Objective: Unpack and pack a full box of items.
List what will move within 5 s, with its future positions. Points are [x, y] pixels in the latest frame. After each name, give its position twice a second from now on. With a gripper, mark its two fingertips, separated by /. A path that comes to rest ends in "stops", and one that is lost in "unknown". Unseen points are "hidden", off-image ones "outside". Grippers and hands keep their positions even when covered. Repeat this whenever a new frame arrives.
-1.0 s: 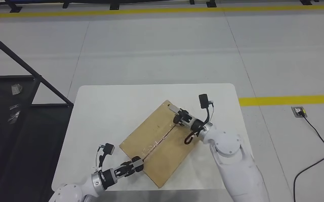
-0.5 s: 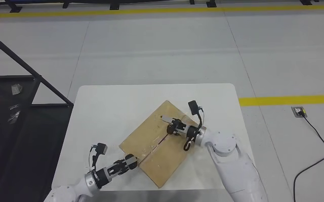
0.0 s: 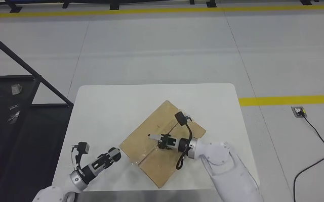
robot's right gripper: [149, 135]/[160, 141] [129, 157]/[147, 156] [128, 140]/[144, 144] [119, 149]/[138, 150] [144, 111]/[159, 120] [150, 122]/[161, 131] [163, 105]/[172, 118] [184, 89]/[187, 107] [187, 87]/[187, 104] [183, 86]/[186, 104] [185, 95]/[188, 112]

